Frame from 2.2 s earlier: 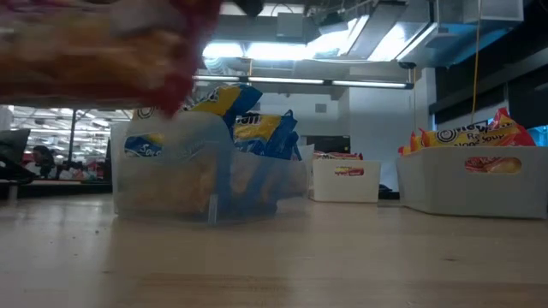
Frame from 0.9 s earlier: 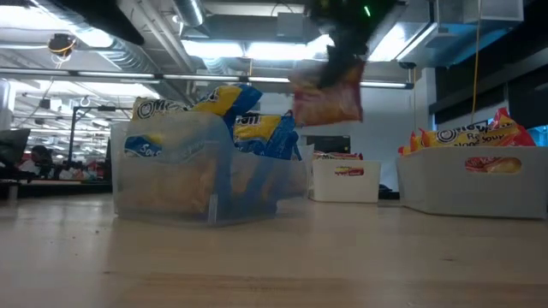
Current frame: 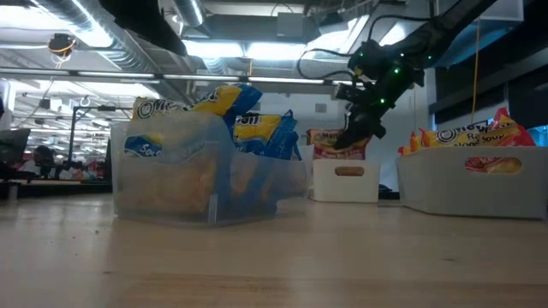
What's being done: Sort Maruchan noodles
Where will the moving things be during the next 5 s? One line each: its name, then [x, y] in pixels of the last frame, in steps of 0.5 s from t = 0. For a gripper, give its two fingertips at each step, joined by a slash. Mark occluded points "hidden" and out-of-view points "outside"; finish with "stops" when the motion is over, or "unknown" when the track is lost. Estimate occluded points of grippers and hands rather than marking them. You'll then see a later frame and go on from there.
red and yellow Maruchan noodle packet: [338, 153] [345, 157] [346, 162] [347, 167] [348, 172] stops
robot's left gripper: [187, 53]/[186, 51] [191, 53]/[191, 49] [191, 53]/[190, 50] [191, 53]/[190, 50] [197, 49]/[198, 45] [200, 76]/[204, 75] [225, 113]/[231, 111] [254, 149]/[264, 147] [267, 179]/[277, 177] [255, 183]/[257, 182] [245, 146]/[245, 143]
robot's right gripper: [333, 143]/[332, 143] [342, 148]/[342, 147] [348, 147]/[348, 147] [343, 165]/[343, 165] [347, 160]/[347, 153] [345, 154]/[348, 144] [345, 150]/[348, 140] [335, 123]/[339, 121] [322, 110]/[321, 116] [323, 110]/[321, 116] [317, 104]/[317, 114]

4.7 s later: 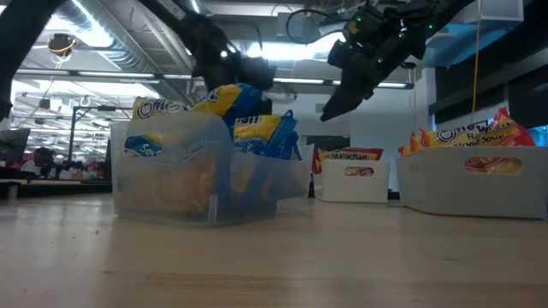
robot's left gripper: [246, 173]/[245, 172] [229, 165]/[231, 165] [209, 186]/[213, 187] [214, 185]/[214, 188] [206, 189]/[207, 194] [202, 189]/[202, 191] [198, 142]/[203, 141] [195, 170]/[203, 163] [206, 181]/[211, 167] [201, 193]/[207, 180] [208, 189]/[209, 188]
robot's right gripper: [322, 108]/[321, 116] [299, 106]/[305, 119] [261, 149]/[273, 160] [253, 154]/[268, 167] [247, 147]/[261, 166] [230, 151]/[245, 169] [230, 153]/[242, 169] [229, 155]/[239, 169] [226, 155]/[236, 169] stops

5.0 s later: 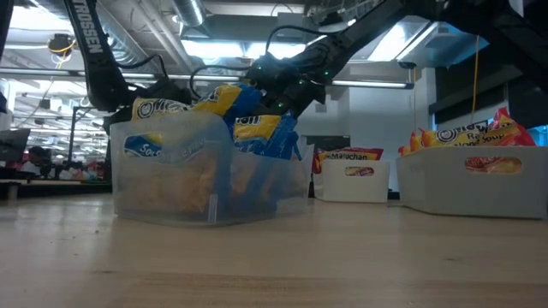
red and yellow Maruchan noodle packet: hidden hidden hidden hidden hidden hidden [322, 113] [345, 138] [352, 154] [359, 169] [356, 169]
robot's left gripper: [208, 189]/[209, 188] [216, 163]/[216, 163] [223, 126]/[223, 126] [228, 120]/[228, 120] [230, 118]/[230, 117] [221, 101]/[222, 98] [210, 107]/[211, 104] [210, 109]/[211, 106] [210, 109]/[211, 105] [211, 107]/[212, 103] [212, 105]/[213, 101]
robot's right gripper: [224, 155]/[234, 167] [234, 118]/[241, 132] [228, 102]/[236, 115] [223, 127]/[231, 135] [228, 136]/[230, 138] [254, 110]/[255, 112] [320, 101]/[320, 103] [342, 140]/[342, 141] [353, 150]/[353, 150] [352, 171]/[351, 172] [354, 160]/[353, 162]

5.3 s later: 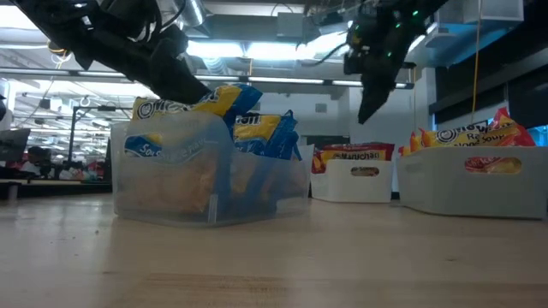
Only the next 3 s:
robot's left gripper: [214, 101]/[215, 97] [213, 81]/[213, 81] [182, 76]/[182, 76] [157, 78]/[157, 78] [151, 85]/[151, 85] [151, 92]/[151, 92] [151, 92]/[151, 91]
robot's right gripper: [358, 117]/[358, 121] [375, 86]/[375, 87] [409, 60]/[409, 61] [412, 77]/[412, 77] [418, 89]/[418, 89] stops

